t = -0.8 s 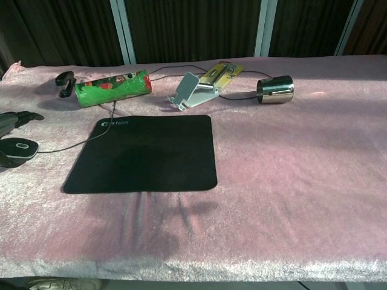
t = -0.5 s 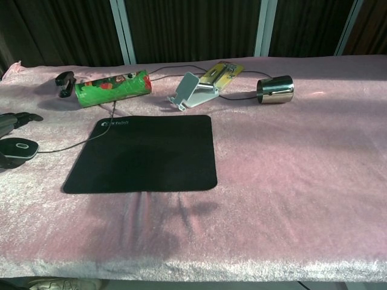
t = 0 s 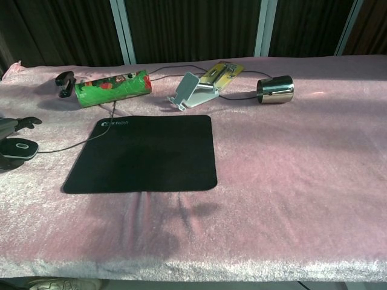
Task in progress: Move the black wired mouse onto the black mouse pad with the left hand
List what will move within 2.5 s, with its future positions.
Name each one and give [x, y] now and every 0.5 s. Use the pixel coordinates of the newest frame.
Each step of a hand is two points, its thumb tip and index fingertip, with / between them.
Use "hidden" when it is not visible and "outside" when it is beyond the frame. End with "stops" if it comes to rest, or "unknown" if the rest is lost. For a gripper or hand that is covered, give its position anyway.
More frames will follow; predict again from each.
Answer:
black wired mouse: [14, 149] [22, 146] [81, 135] [120, 135] [126, 144] [126, 144]
left robot hand: [22, 163]/[41, 122] [31, 158]/[45, 137] [93, 148]/[104, 127] [135, 148]/[148, 116] [117, 153]/[138, 105] [79, 148]/[105, 98]

